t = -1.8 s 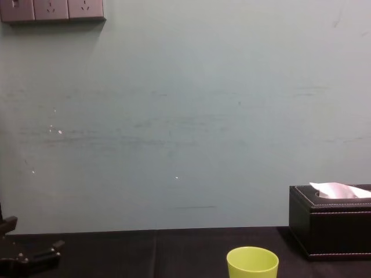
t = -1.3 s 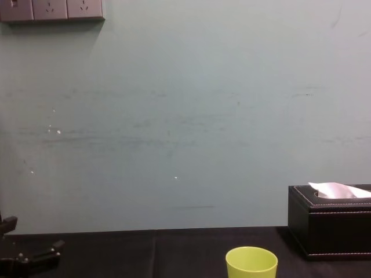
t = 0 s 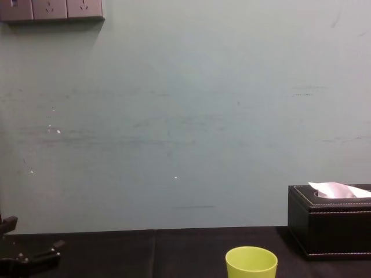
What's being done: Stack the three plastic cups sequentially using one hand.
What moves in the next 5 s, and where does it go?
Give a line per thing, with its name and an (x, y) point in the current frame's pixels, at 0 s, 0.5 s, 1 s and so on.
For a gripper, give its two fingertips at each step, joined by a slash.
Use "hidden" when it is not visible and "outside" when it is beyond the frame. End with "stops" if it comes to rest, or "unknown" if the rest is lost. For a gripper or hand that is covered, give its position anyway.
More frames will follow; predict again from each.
purple plastic cup: hidden hidden hidden (357, 277) (353, 265) (324, 229) (291, 215) (266, 219) (256, 224) (253, 231) (249, 236)
right gripper: outside outside outside outside outside (301, 229)/(331, 213) (267, 214)/(296, 199) (243, 218)/(270, 203) (234, 223)/(260, 207) (231, 229)/(257, 214) (228, 236)/(254, 220)

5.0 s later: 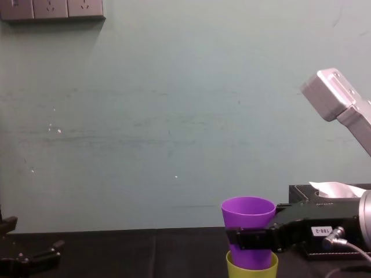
purple plastic cup: (249, 236) (251, 263) (252, 274) stops
right gripper: (228, 236)/(254, 220) (226, 237)/(259, 215) (241, 247)/(275, 220) (267, 263)/(298, 232) (294, 277)/(321, 244) outside outside outside outside outside outside

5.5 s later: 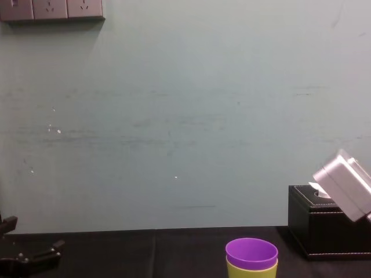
blue plastic cup: hidden hidden hidden (272, 262) (279, 210) (263, 209) (257, 217) (254, 222) (253, 227) (253, 251) (253, 266)
right gripper: outside outside outside (249, 261)/(278, 248) (258, 207)/(283, 193) (243, 205)/(267, 193) (237, 213)/(261, 199) (235, 218)/(259, 204) (233, 223)/(257, 209) (231, 225)/(260, 206) (230, 226)/(262, 204)

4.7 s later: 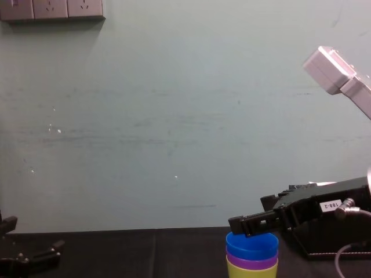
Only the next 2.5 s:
right gripper: (230, 226)/(262, 204) (230, 226)/(262, 204) (228, 220)/(260, 198) (254, 196)/(289, 177) (305, 191)/(345, 170) (317, 210)/(358, 187)

